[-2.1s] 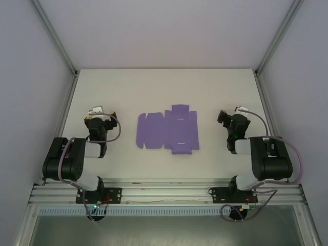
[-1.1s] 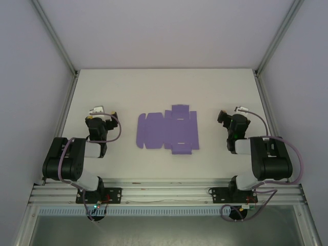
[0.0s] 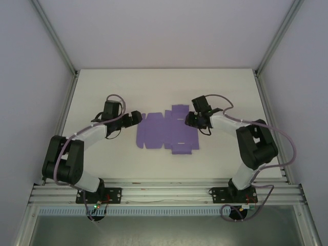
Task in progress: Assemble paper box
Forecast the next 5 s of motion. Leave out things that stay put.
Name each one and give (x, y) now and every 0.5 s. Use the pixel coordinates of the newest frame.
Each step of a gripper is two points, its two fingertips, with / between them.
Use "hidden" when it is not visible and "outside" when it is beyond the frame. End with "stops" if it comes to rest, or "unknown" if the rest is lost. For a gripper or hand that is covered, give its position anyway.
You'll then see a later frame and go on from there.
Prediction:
purple paper box: (169, 130) (169, 130) (169, 129) (170, 121) (171, 113) (172, 109) (174, 105) (177, 121) (175, 133) (171, 133) (168, 131)
left gripper: (136, 123)/(140, 116) (137, 129)/(146, 121) (144, 127)/(150, 121) (148, 116)/(150, 114) (149, 109)/(151, 107) (147, 105)/(151, 104) (146, 101)/(150, 102) (141, 109)/(146, 108) (149, 113)/(155, 110) (155, 111)/(161, 107) (159, 111)/(166, 108)
right gripper: (187, 121)/(194, 125) (187, 124)/(195, 127) (187, 124)/(195, 127) (191, 118)/(196, 120) (195, 113)/(199, 115) (198, 113)/(201, 115) (201, 112)/(203, 114) (196, 119)/(198, 121) (185, 122)/(188, 124) (178, 122)/(180, 124) (177, 122)/(180, 124)

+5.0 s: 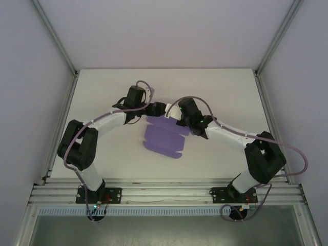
purple paper box: (168, 131) (170, 133) (170, 134) (170, 134) (171, 133) (173, 133) (174, 132) (176, 130) stops
left gripper: (159, 111)/(166, 108) (156, 115)/(160, 112) (154, 120)/(159, 118) (152, 125)/(157, 124) (154, 125)/(159, 123) (157, 124)/(161, 123) (158, 124)/(163, 122) (156, 122)/(161, 120) (154, 120)/(159, 119) (154, 120)/(160, 121) (158, 120)/(163, 125)

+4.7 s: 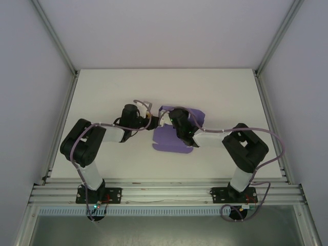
purple paper box: (178, 129) (178, 129) (178, 129) (178, 129) (177, 130) (176, 130) (171, 131) (167, 135) (168, 138) (168, 137) (165, 131)
left gripper: (155, 120)/(160, 122) (160, 120)/(165, 126) (162, 120)/(167, 126) (161, 121)/(166, 127) (161, 121)/(166, 125) (161, 120)/(164, 124) (161, 118)/(163, 122) (162, 119)/(164, 121) (162, 122)/(164, 124) (163, 121)/(165, 123) (158, 117)/(160, 119)
right gripper: (175, 121)/(180, 118) (174, 121)/(180, 119) (174, 121)/(181, 118) (174, 122)/(180, 118) (173, 122)/(179, 118) (173, 124)/(182, 114) (173, 117)/(184, 111) (170, 106)/(179, 110) (168, 113)/(174, 117) (167, 114)/(173, 118) (173, 118)/(179, 122)

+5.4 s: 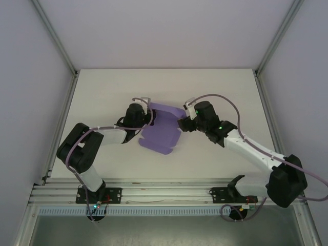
purple paper box: (162, 127) (160, 125) (160, 124) (160, 123) (159, 124) (161, 127) (167, 132) (169, 136) stops
left gripper: (153, 113)/(155, 115) (154, 111)/(156, 114) (154, 112)/(156, 115) (153, 113)/(157, 116) (155, 112)/(158, 115) (157, 112)/(159, 114) (160, 115)/(162, 117) (163, 118)/(165, 120) stops
right gripper: (179, 122)/(184, 128) (181, 117)/(185, 128) (180, 118)/(185, 129) (179, 119)/(185, 130) (179, 121)/(185, 132) (180, 124)/(186, 133) (180, 123)/(185, 129) (172, 111)/(177, 118) (167, 112)/(172, 118) stops

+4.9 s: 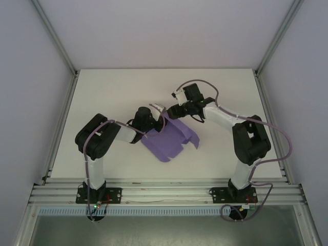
purple paper box: (169, 136) (170, 133) (169, 131) (167, 130) (164, 127) stops
left gripper: (165, 118)/(167, 121) (164, 115)/(166, 119) (162, 115)/(165, 118) (159, 115)/(162, 118) (160, 113)/(162, 116) (161, 112)/(163, 116) (160, 113)/(163, 116) (159, 116)/(164, 117) (154, 119)/(159, 119) (152, 119)/(156, 119) (156, 115)/(159, 116)
right gripper: (168, 111)/(172, 117) (174, 115)/(178, 121) (181, 118)/(186, 125) (189, 120)/(195, 129) (185, 120)/(189, 130) stops

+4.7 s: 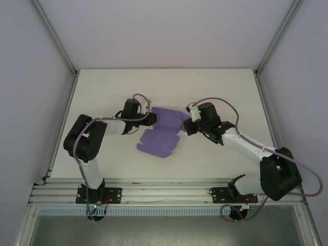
left gripper: (153, 118)/(157, 118) (158, 113)/(161, 114) (162, 112)/(165, 115) (160, 112)/(162, 115) (158, 112)/(160, 115) (159, 112)/(161, 115) (159, 114)/(161, 117) (158, 116)/(160, 118) stops
right gripper: (184, 122)/(189, 133) (184, 121)/(189, 131) (184, 120)/(189, 131) (185, 121)/(189, 131) (185, 121)/(189, 132) (185, 121)/(190, 132) (186, 120)/(190, 129) (187, 118)/(191, 126) (191, 118)/(195, 125) (195, 117)/(199, 125) (189, 120)/(192, 126)

